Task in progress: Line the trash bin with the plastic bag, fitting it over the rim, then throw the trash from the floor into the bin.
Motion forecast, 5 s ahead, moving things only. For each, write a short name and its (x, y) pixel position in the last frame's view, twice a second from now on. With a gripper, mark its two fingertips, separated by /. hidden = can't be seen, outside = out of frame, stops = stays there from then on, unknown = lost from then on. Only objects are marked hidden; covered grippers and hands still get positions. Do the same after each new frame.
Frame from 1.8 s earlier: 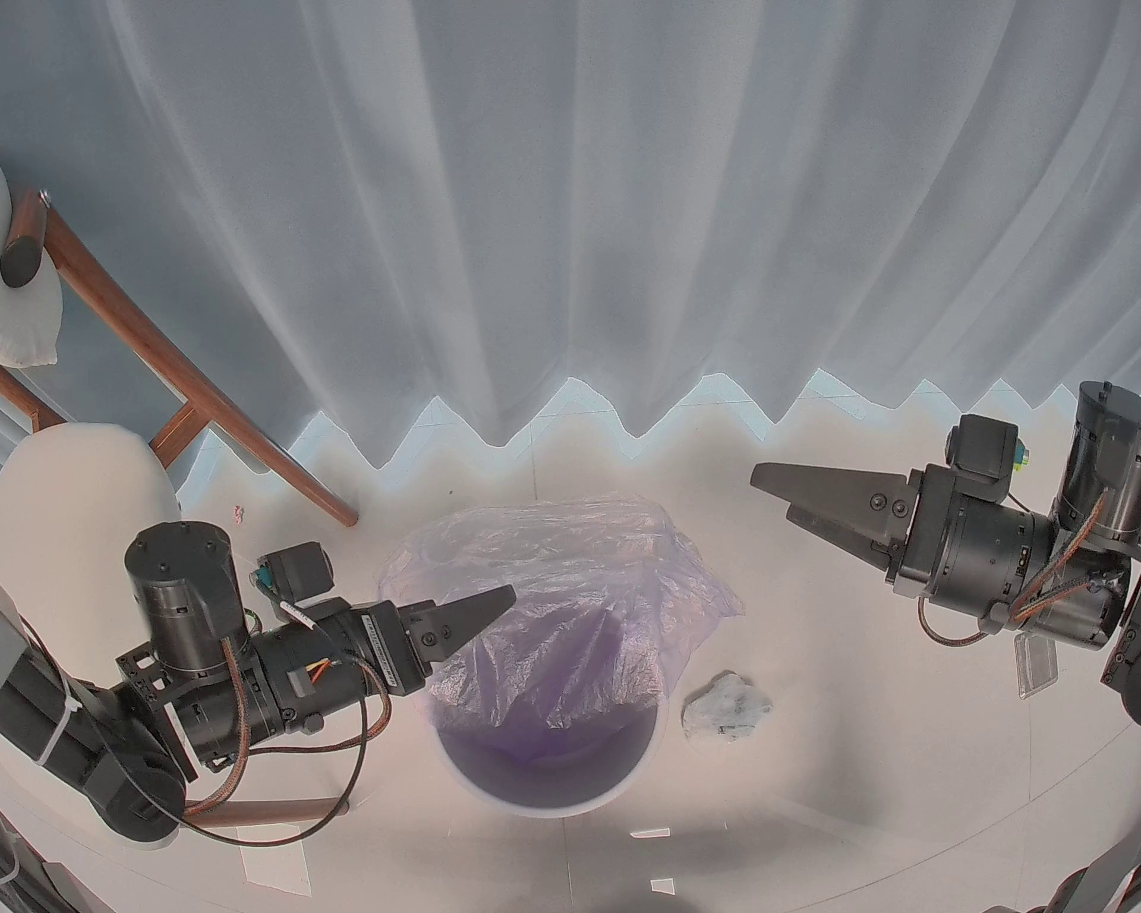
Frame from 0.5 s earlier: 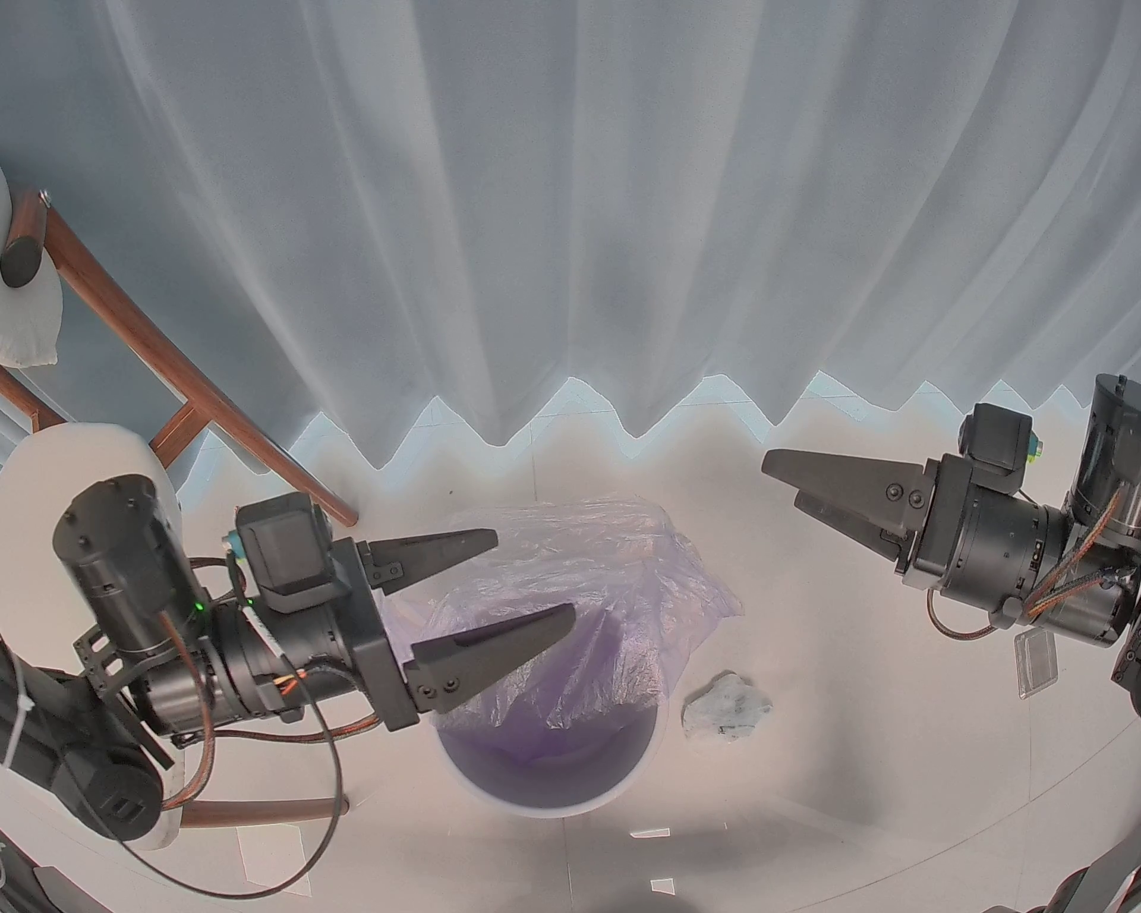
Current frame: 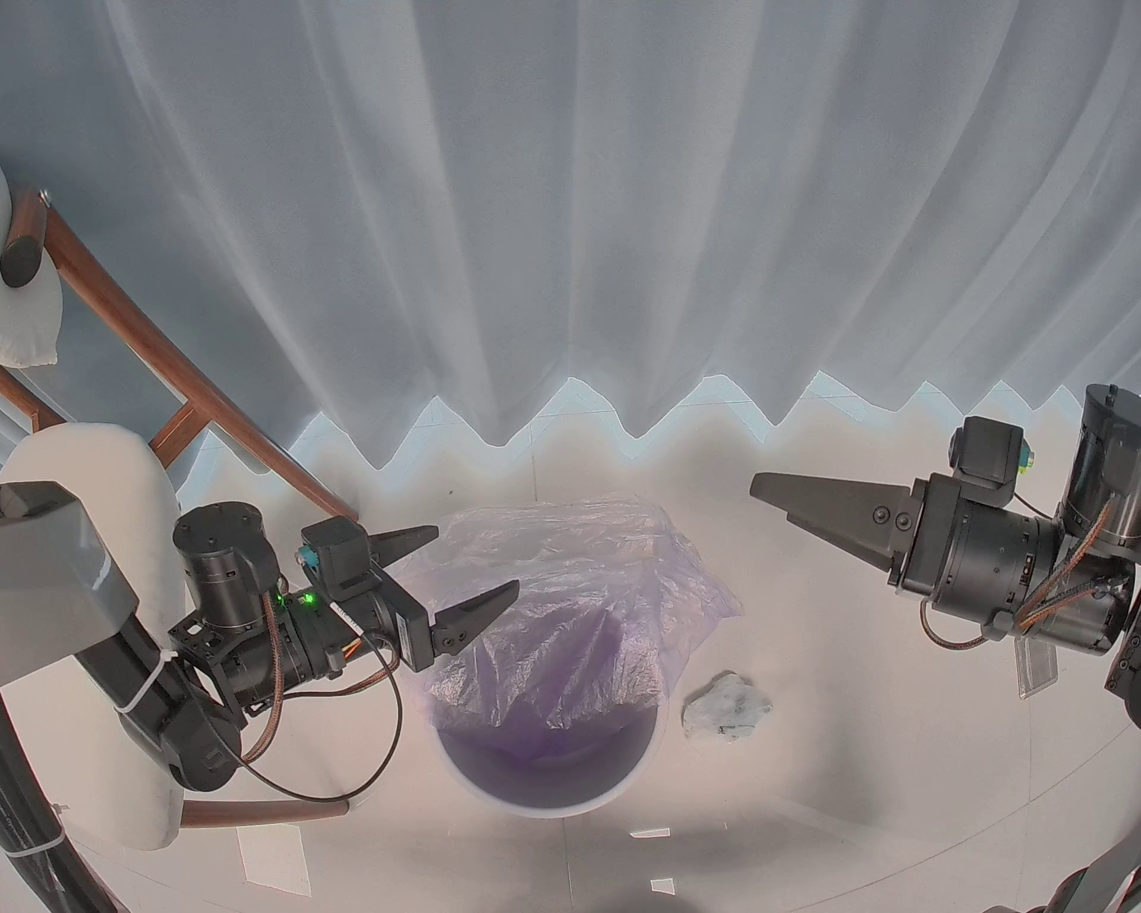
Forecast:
purple plastic bag: (554, 619) (554, 619) (554, 620) (554, 627) (555, 628) (558, 622) (561, 616) (563, 601) (562, 546) (564, 520) (577, 529)
robot's left gripper: (436, 533)/(513, 587) (447, 572)/(520, 621) (465, 595)/(519, 631) (488, 685)/(491, 687) (519, 703)/(522, 707) (531, 687)/(535, 690) (526, 679)/(530, 682) (532, 661)/(536, 664) (526, 663)/(529, 665) (507, 665)/(511, 668) (550, 715)/(554, 719)
robot's right gripper: (759, 500)/(792, 527) (746, 521)/(784, 541) (740, 536)/(781, 549) (741, 535)/(782, 549) (740, 536)/(782, 551) (741, 526)/(782, 542) (741, 525)/(782, 541) (741, 528)/(782, 543) (740, 529)/(782, 544) (713, 545)/(771, 564) (658, 618)/(734, 627)

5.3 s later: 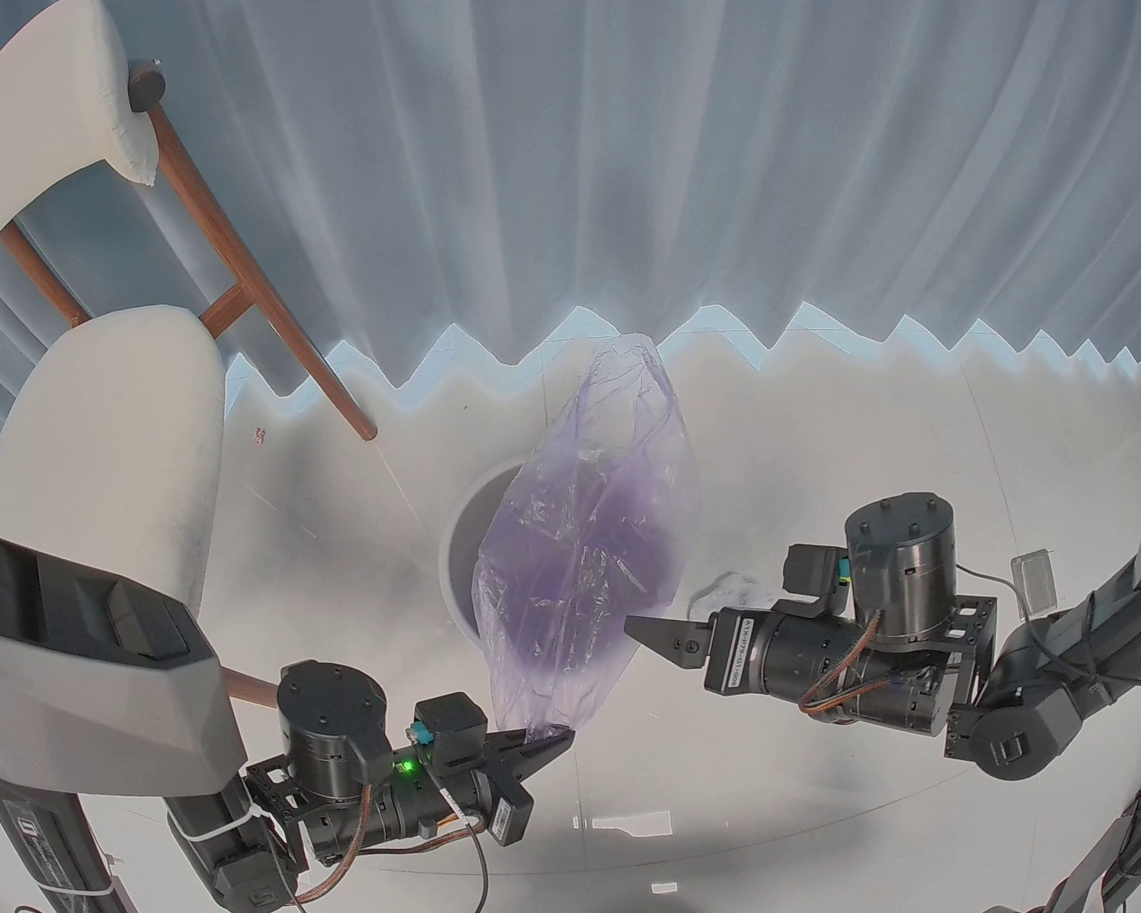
purple plastic bag: (587, 540) (610, 553) (603, 543) (583, 531) (569, 521) (567, 517) (563, 518) (563, 525) (560, 551) (553, 575) (547, 586)
robot's left gripper: (564, 732)/(568, 736) (590, 755)/(594, 759) (589, 751)/(593, 755) (552, 701)/(591, 732) (470, 517)/(572, 542) (393, 520)/(480, 510) (411, 545)/(460, 540) (438, 587)/(442, 587) (423, 652)/(427, 653) (425, 674)/(429, 675) (421, 691)/(425, 692)
robot's right gripper: (630, 633)/(717, 635) (610, 616)/(698, 616) (655, 619)/(660, 619) (661, 607)/(666, 607) (665, 613)/(670, 613) (664, 621)/(669, 620) (662, 627)/(667, 626) (690, 613)/(694, 612) (685, 658)/(690, 657) (676, 694)/(681, 693) (681, 691)/(685, 691)

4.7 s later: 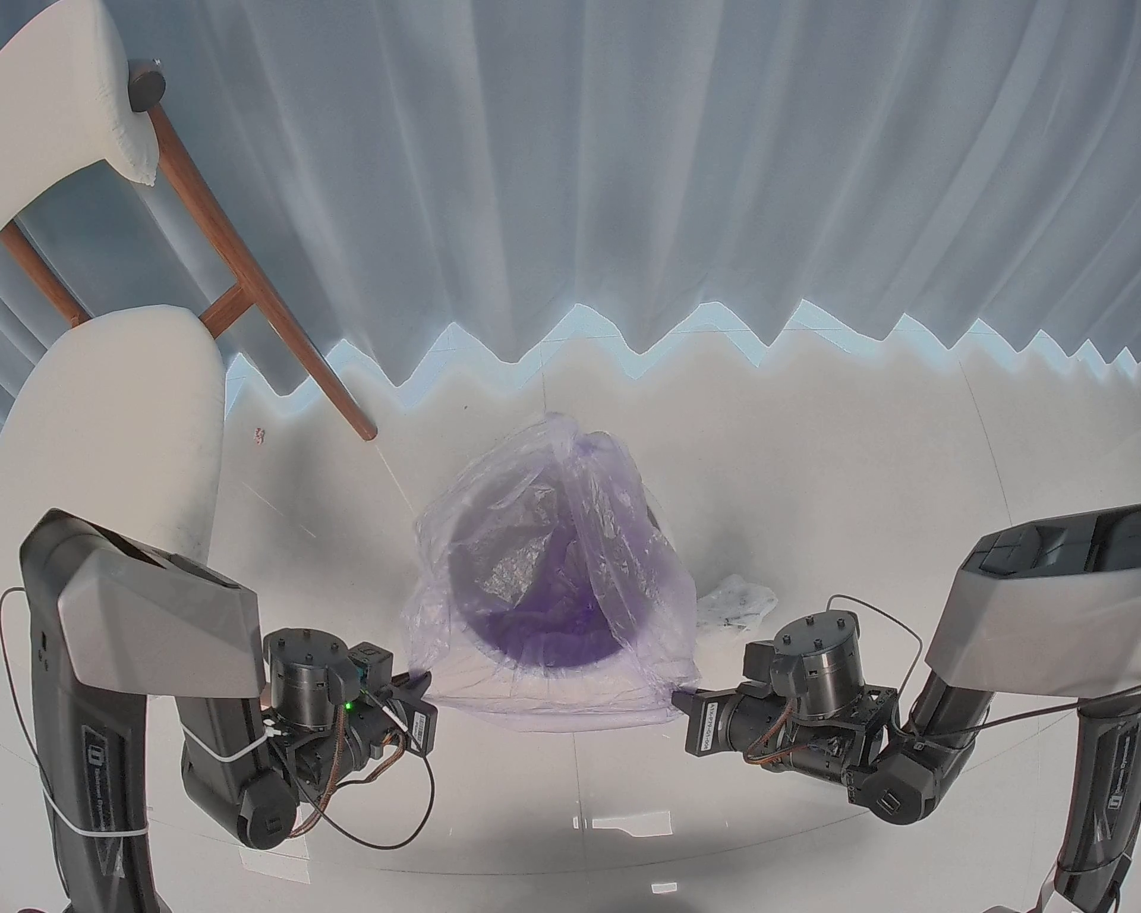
purple plastic bag: (551, 585) (544, 587) (542, 581) (544, 566) (552, 572) (593, 613) (635, 647) (626, 660) (611, 660) (618, 650) (624, 640)
robot's left gripper: (422, 676)/(426, 678) (425, 681)/(429, 683) (402, 677)/(454, 699) (392, 656)/(482, 707) (394, 548)/(499, 607) (355, 510)/(463, 565) (440, 489)/(557, 540) (441, 475)/(558, 519) (471, 341)/(580, 309) (570, 373)/(656, 332) (544, 586)/(619, 613)
robot's right gripper: (676, 702)/(680, 701) (685, 682)/(689, 681) (667, 668)/(726, 663) (658, 669)/(731, 655) (670, 617)/(746, 601) (686, 593)/(771, 571) (664, 614)/(749, 584) (697, 608)/(717, 601) (726, 565)/(731, 564) (756, 499)/(759, 499) (758, 492)/(761, 494)

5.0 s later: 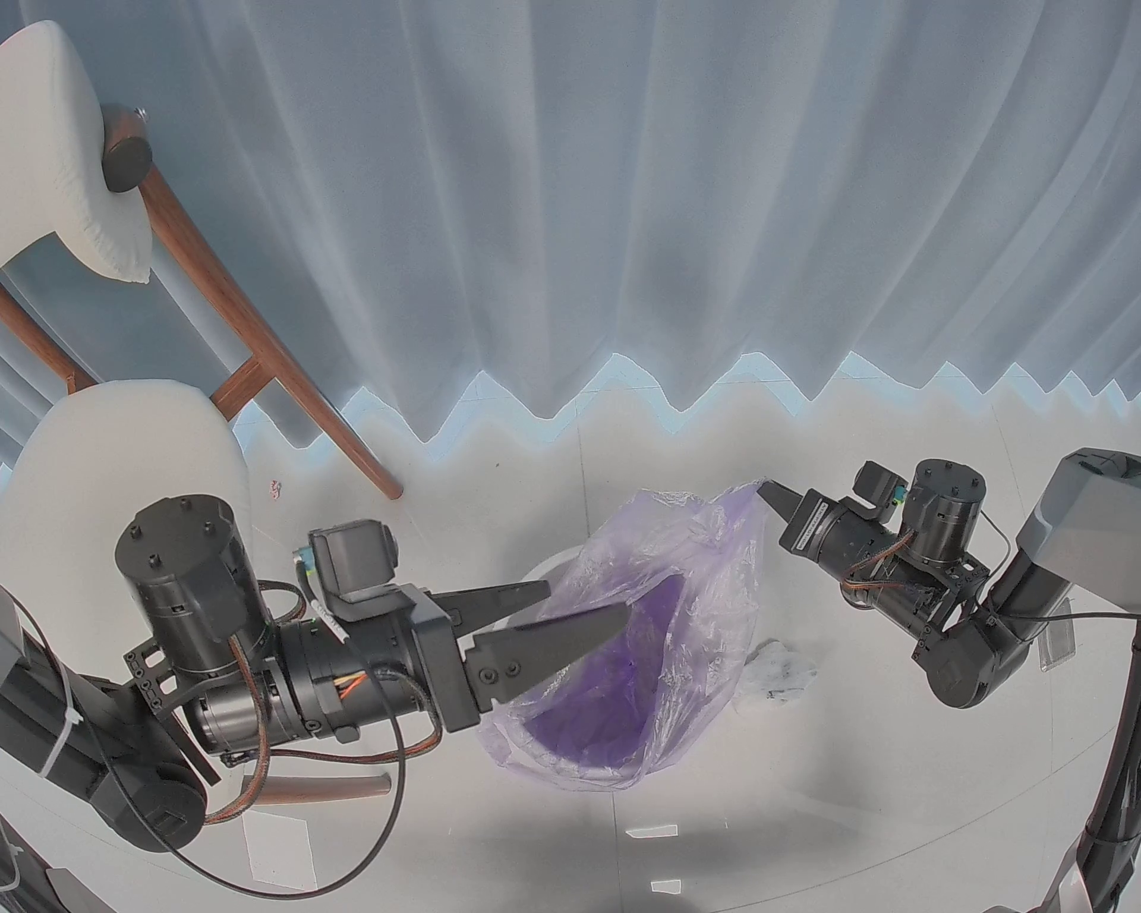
robot's left gripper: (544, 586)/(619, 613) (478, 625)/(557, 695) (498, 578)/(583, 640) (536, 579)/(555, 591) (514, 543)/(518, 544) (509, 539)/(513, 540) (503, 557)/(507, 558) (513, 569)/(517, 570) (521, 570)/(525, 571) (528, 579)/(532, 580) (501, 568)/(560, 577)
robot's right gripper: (758, 492)/(761, 494) (752, 507)/(755, 508) (747, 505)/(750, 506) (744, 505)/(748, 506) (750, 492)/(753, 493) (737, 511)/(740, 511) (732, 530)/(734, 531) (725, 545)/(728, 546) (727, 531)/(730, 532) (725, 544)/(728, 545) (726, 537)/(745, 546)

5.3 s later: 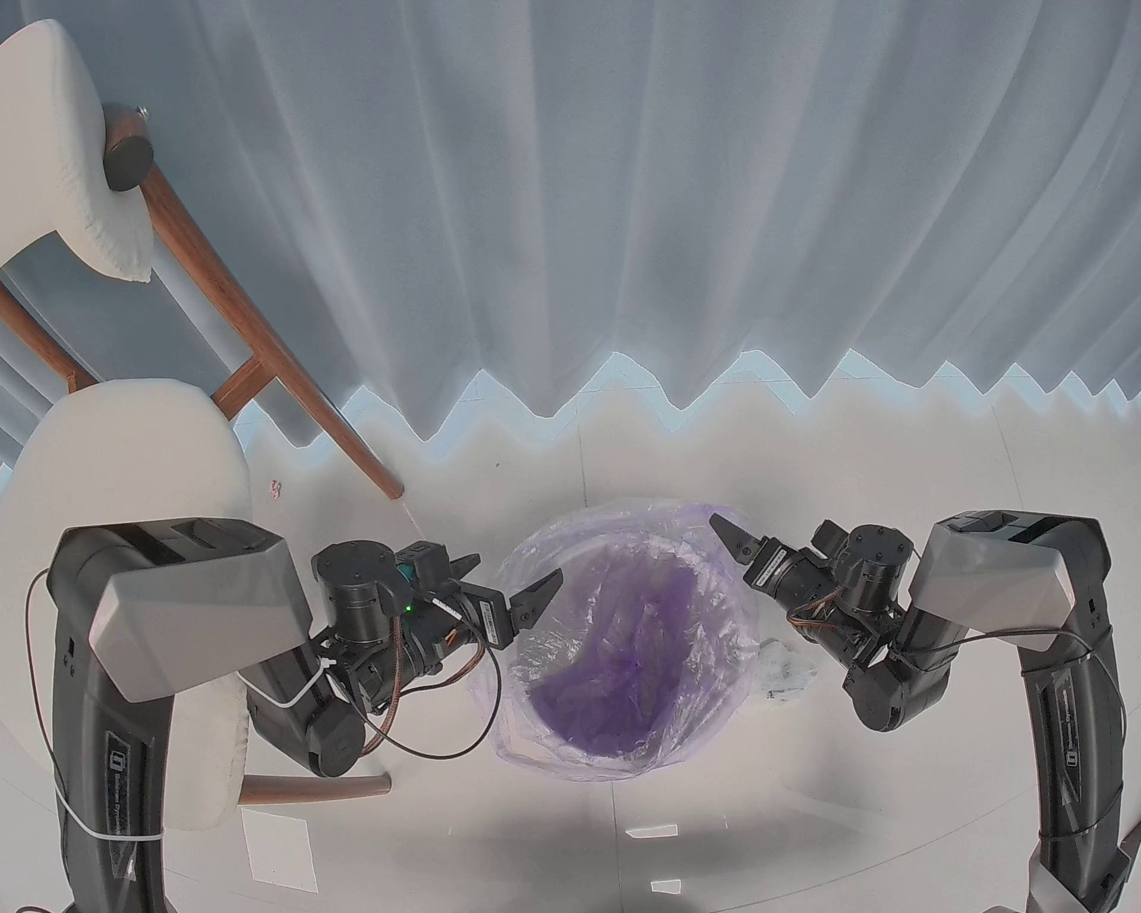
purple plastic bag: (620, 638) (619, 645) (620, 607) (622, 568) (620, 523) (618, 477) (617, 450) stops
robot's left gripper: (479, 559)/(555, 575) (462, 529)/(543, 544) (472, 459)/(561, 477) (478, 421)/(569, 431) (482, 457)/(572, 473) (481, 477)/(575, 501) (472, 457)/(568, 481) (474, 455)/(571, 480) (475, 459)/(571, 484) (474, 458)/(571, 482) (475, 467)/(572, 495)
robot's right gripper: (713, 525)/(761, 547) (718, 512)/(765, 536) (722, 456)/(768, 486) (711, 435)/(755, 467) (706, 456)/(758, 482) (724, 466)/(796, 476) (678, 453)/(757, 462) (641, 471)/(721, 476) (639, 466)/(688, 468) (674, 448)/(679, 448) (764, 470)/(768, 470)

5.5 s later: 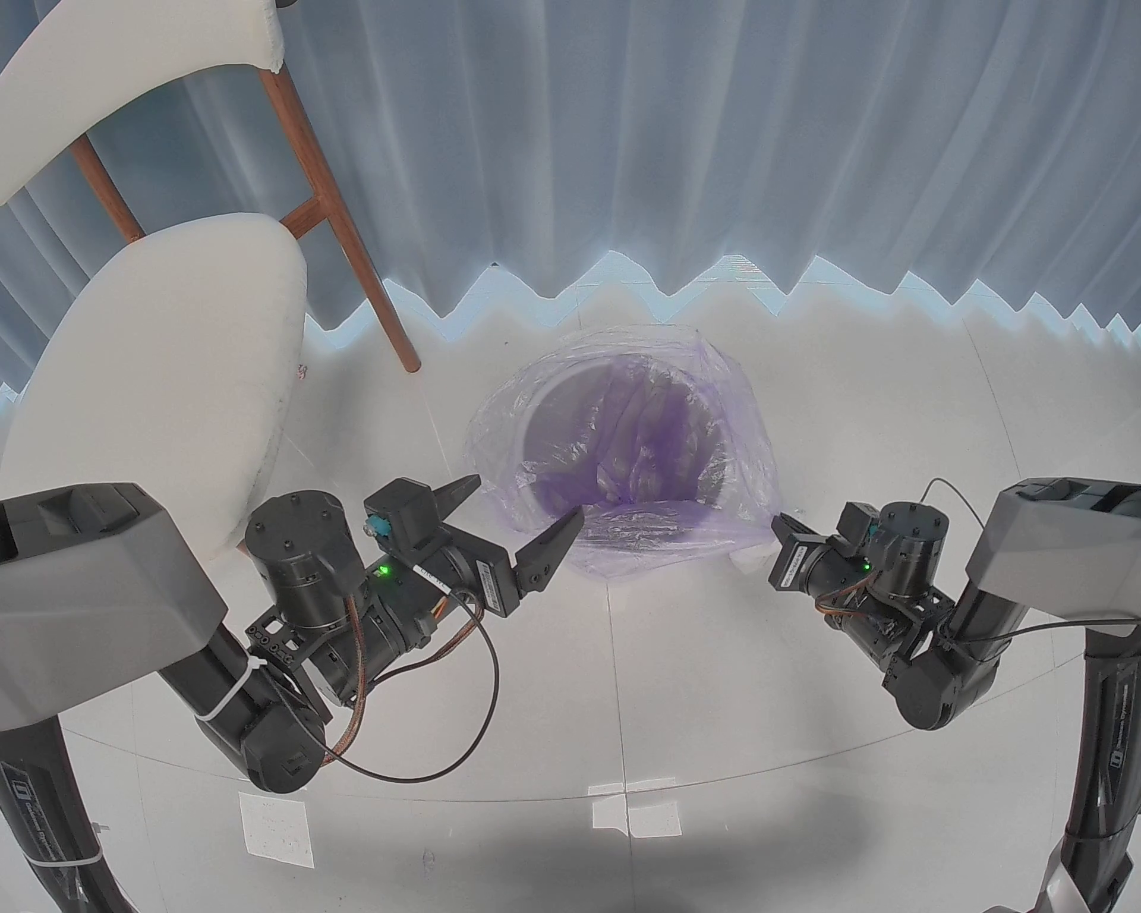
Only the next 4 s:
robot's left gripper: (478, 482)/(574, 513) (481, 494)/(576, 526) (486, 519)/(578, 551) (500, 558)/(580, 550) (503, 552)/(565, 513) (500, 545)/(548, 491) (523, 531)/(525, 528) (521, 533)/(525, 529) (509, 547)/(561, 498)
robot's right gripper: (774, 527)/(778, 527) (762, 566)/(766, 566) (746, 569)/(750, 570) (695, 591)/(753, 600) (683, 605)/(745, 613) (681, 608)/(743, 616) (675, 614)/(738, 620) stops

